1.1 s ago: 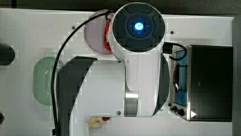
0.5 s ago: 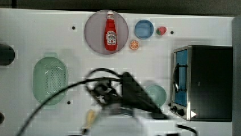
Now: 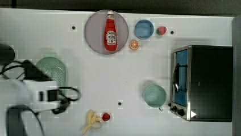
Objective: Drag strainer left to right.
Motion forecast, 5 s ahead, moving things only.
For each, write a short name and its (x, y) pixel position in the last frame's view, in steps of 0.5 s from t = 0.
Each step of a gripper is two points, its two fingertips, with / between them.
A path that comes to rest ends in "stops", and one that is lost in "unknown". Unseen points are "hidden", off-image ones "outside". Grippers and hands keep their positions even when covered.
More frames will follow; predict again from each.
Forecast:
green oval strainer: (50, 81) (50, 81) (50, 81) (52, 83) (55, 87) (61, 85) (74, 83) (90, 81) (103, 80) (120, 81) (127, 82)
gripper: (64, 101)/(45, 86) (42, 111)/(33, 94) (47, 97)/(45, 80) (63, 98)/(63, 83) (64, 96)/(64, 81) (74, 90)/(74, 75) (86, 89)/(88, 74) (104, 87)/(105, 72) (116, 86)/(116, 71) (131, 87)/(132, 72) (136, 91)/(136, 76)

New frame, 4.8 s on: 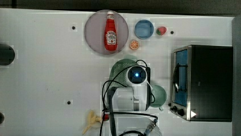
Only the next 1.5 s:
gripper: (134, 91)/(135, 76) (136, 91)/(137, 76) (136, 89)/(131, 72) (144, 95)/(132, 71)

